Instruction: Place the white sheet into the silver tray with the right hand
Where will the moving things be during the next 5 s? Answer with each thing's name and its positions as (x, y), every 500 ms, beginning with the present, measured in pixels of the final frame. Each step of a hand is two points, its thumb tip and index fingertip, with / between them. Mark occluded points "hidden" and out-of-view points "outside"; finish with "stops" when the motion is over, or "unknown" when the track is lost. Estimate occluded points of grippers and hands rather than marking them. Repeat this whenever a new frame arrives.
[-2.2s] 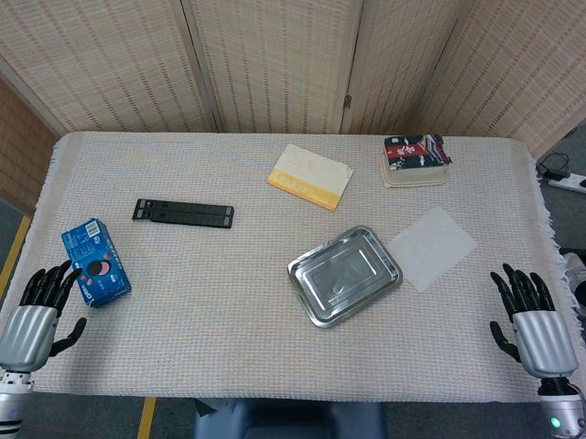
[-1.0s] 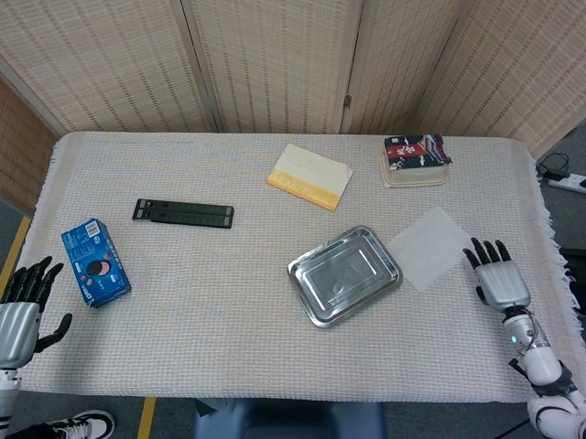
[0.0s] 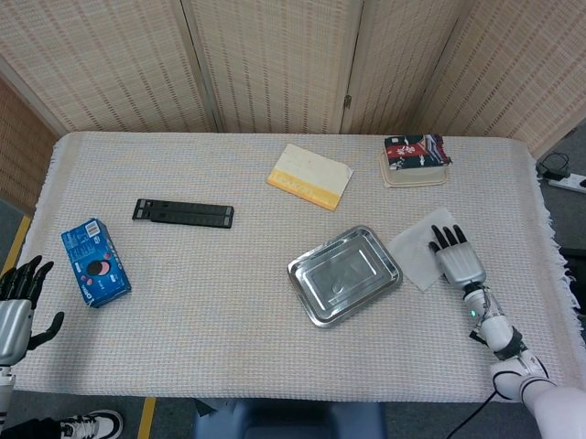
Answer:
white sheet: (430, 249) (432, 257) (428, 248) (406, 239) (364, 252) (345, 272) (339, 280) stops
left robot hand: (61, 313)/(52, 262) (62, 313)/(53, 262) (62, 313)/(54, 263) (62, 314)/(54, 264) (60, 315)/(51, 264) (53, 317)/(41, 265) (40, 316)/(22, 264) (36, 314)/(15, 262) (38, 315)/(18, 263) (43, 318)/(26, 266) (51, 322)/(40, 269)
right robot hand: (441, 263)/(430, 243) (443, 263)/(439, 253) (444, 257)/(440, 243) (424, 261)/(421, 249) (393, 273)/(389, 261) (370, 290)/(366, 280) (362, 300)/(358, 289) (363, 302)/(360, 291) (358, 289)/(346, 262) (354, 285)/(339, 248) (357, 291)/(338, 249)

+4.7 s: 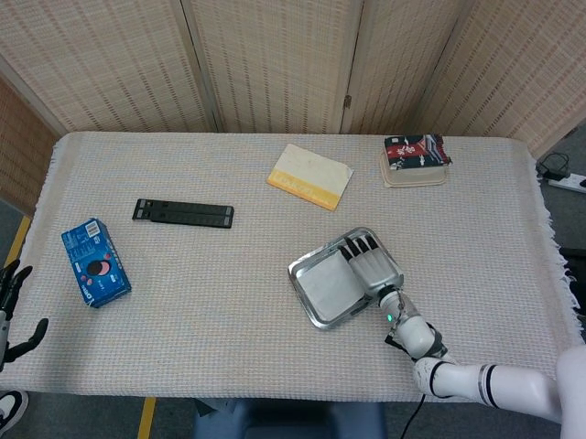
left robot hand: (46, 319)/(31, 267) (54, 324)/(46, 271) (55, 323)/(47, 271) (57, 323)/(49, 271) (57, 323)/(48, 271) (58, 321)/(49, 269) (58, 320)/(48, 268) (57, 320)/(48, 268) (57, 321)/(48, 269) (60, 320)/(51, 268) (64, 319)/(56, 268)
right robot hand: (354, 285)/(340, 247) (359, 294)/(337, 250) (356, 293)/(332, 243) (363, 295)/(337, 245) (365, 298)/(339, 248) (380, 306)/(353, 261) (393, 321)/(367, 281) (394, 325)/(369, 288) (391, 324)/(367, 286) (411, 312)/(393, 267) (456, 307)/(451, 258)

